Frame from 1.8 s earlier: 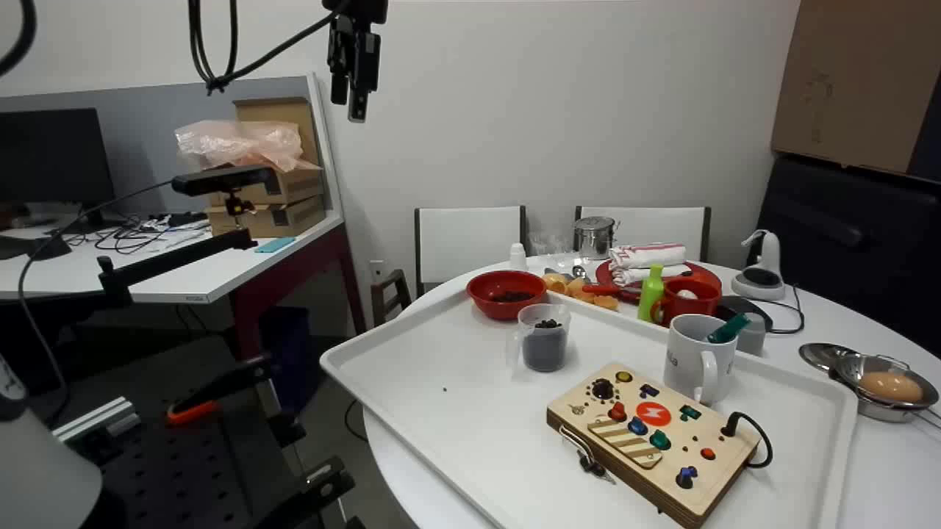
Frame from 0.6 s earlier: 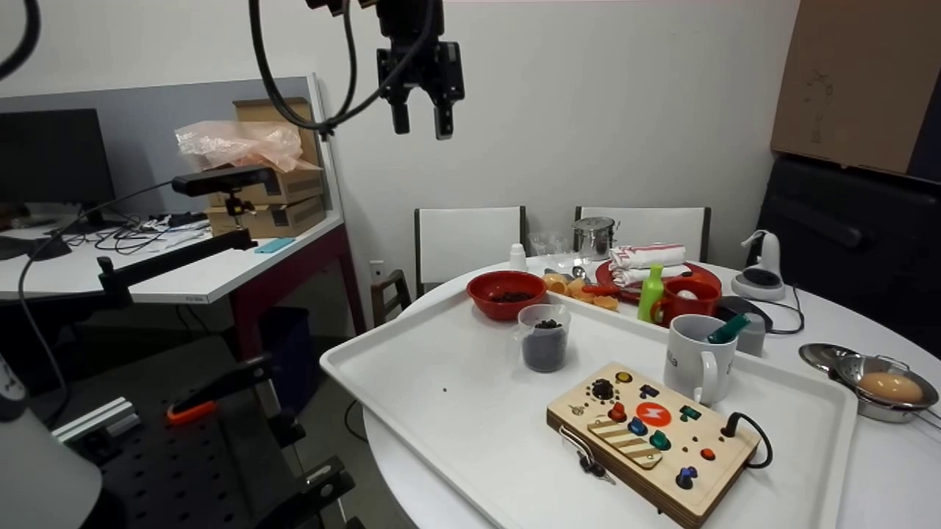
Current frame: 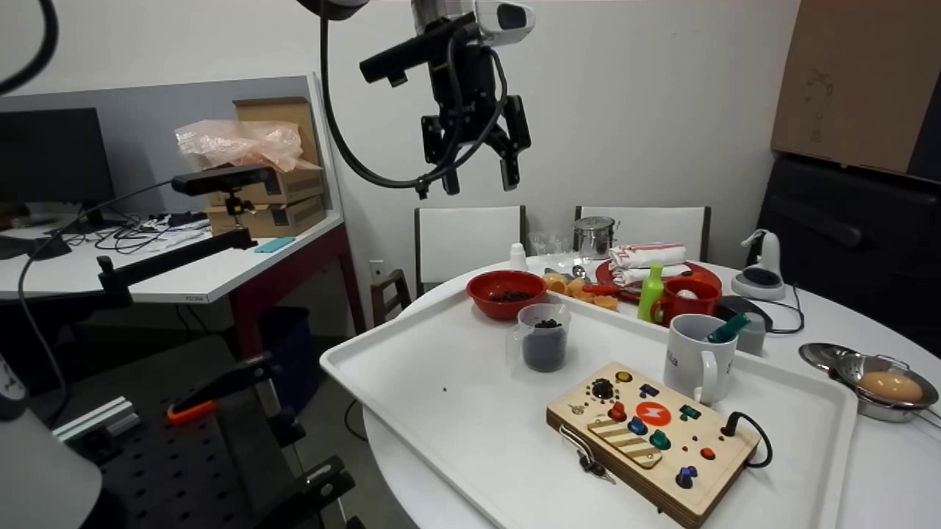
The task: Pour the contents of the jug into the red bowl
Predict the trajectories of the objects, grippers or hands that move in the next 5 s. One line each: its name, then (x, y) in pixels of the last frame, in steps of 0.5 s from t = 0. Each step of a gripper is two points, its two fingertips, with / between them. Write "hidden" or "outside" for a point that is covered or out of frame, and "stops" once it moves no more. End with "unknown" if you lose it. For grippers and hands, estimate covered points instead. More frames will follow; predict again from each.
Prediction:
clear plastic measuring jug: (541, 338) (541, 338) (541, 338) (541, 338) (541, 338) (541, 338) (541, 338) (544, 338) (545, 336) (563, 287) (570, 260)
dark beans: (544, 347) (544, 347) (544, 347) (544, 347) (544, 347) (544, 347) (544, 347) (547, 347) (548, 346) (566, 298) (573, 272)
gripper: (512, 191)/(458, 196) (519, 219)/(466, 226) (519, 277)/(470, 273) (526, 321)/(477, 311) (550, 327)/(500, 317) (558, 338)/(507, 327) (555, 344)/(504, 333) (545, 347)/(517, 341) (538, 347)/(523, 343) (563, 299)/(546, 299) (573, 250)/(556, 254)

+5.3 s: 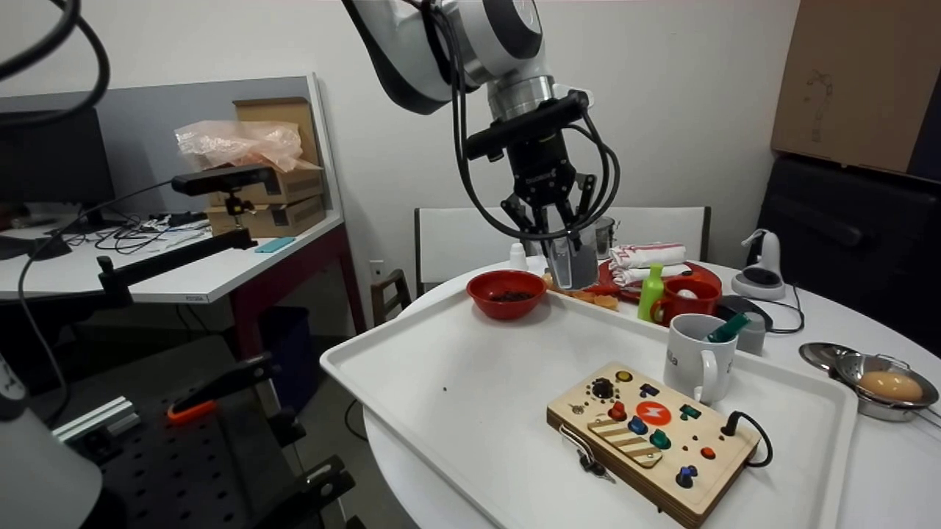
clear plastic measuring jug: (569, 256) (561, 259) (513, 241) (512, 237) (516, 232) (511, 209) (517, 217) (520, 221) (522, 221) stops
dark beans: (573, 269) (566, 271) (519, 253) (517, 249) (522, 244) (517, 223) (523, 231) (526, 233) stops
gripper: (575, 256)/(557, 260) (577, 250)/(559, 257) (531, 221)/(516, 229) (523, 212)/(512, 221) (530, 205)/(518, 213) (517, 178)/(507, 186) (517, 189)/(508, 196) (531, 178)/(523, 185) (524, 166)/(518, 172) (523, 182)/(517, 188) (525, 188)/(519, 194)

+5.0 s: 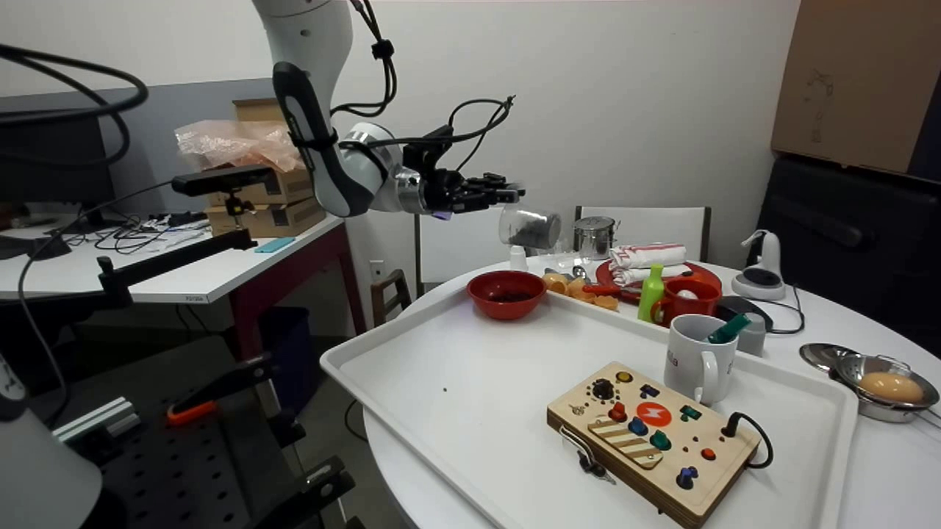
clear plastic measuring jug: (528, 223) (522, 206) (523, 206) (530, 199) (535, 192) (534, 185) (535, 178) (534, 167) (535, 156) (535, 150) (534, 137)
dark beans: (532, 234) (524, 216) (525, 219) (525, 228) (523, 240) (514, 271) (509, 285) (507, 294) stops
gripper: (525, 188)/(519, 194) (514, 170)/(510, 176) (514, 171)/(511, 177) (520, 168)/(517, 175) (522, 159)/(519, 165) (518, 156)/(515, 162) (517, 149)/(515, 156) (513, 140)/(511, 147) (512, 131)/(510, 138) (510, 127)/(509, 134) (506, 114)/(506, 122)

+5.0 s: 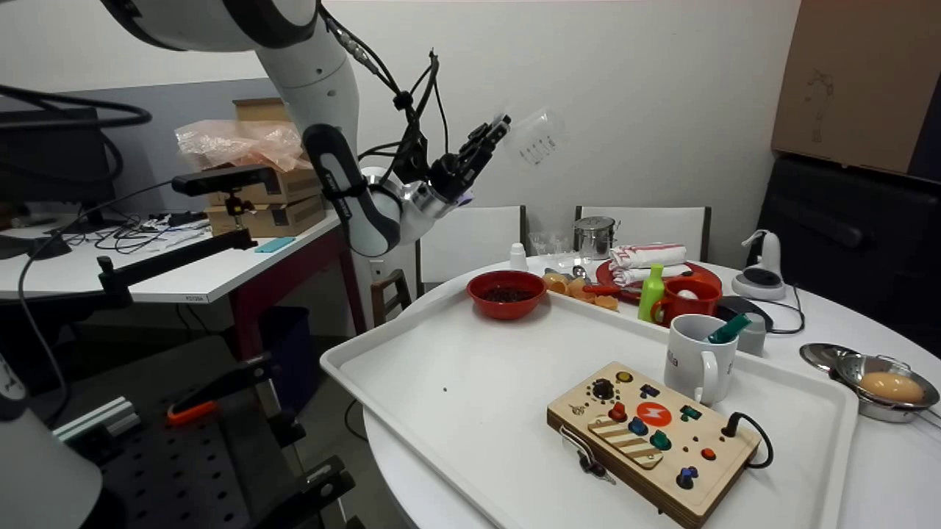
clear plastic measuring jug: (534, 137) (537, 163) (538, 143) (526, 122) (527, 119) (540, 133) (563, 148) (587, 162) (584, 187) (580, 213) (575, 226)
gripper: (506, 114)/(506, 122) (515, 140)/(514, 148) (513, 121)/(513, 130) (496, 105)/(498, 114) (493, 103)/(496, 113) (509, 115)/(510, 122) (525, 133)/(525, 138) (568, 135)/(569, 141) (606, 122)/(605, 130) (591, 178)/(586, 187) (586, 188)/(581, 197)

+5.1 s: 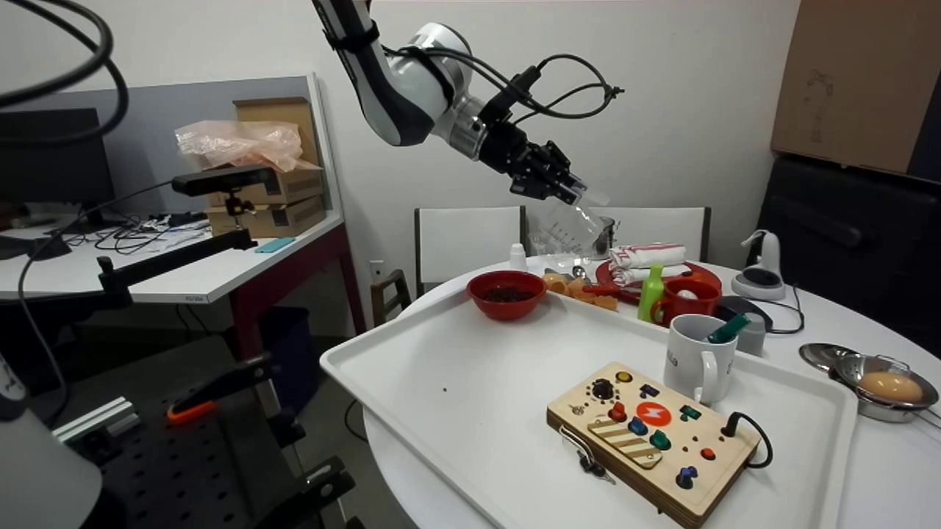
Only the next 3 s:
clear plastic measuring jug: (575, 226) (533, 269) (548, 297) (550, 323) (555, 326) (560, 325) (566, 323)
gripper: (585, 190)/(580, 199) (549, 248)/(537, 256) (565, 282)/(550, 288) (557, 319)/(540, 321) (565, 328)/(549, 327) (578, 320)/(538, 319) (598, 252)/(543, 268)

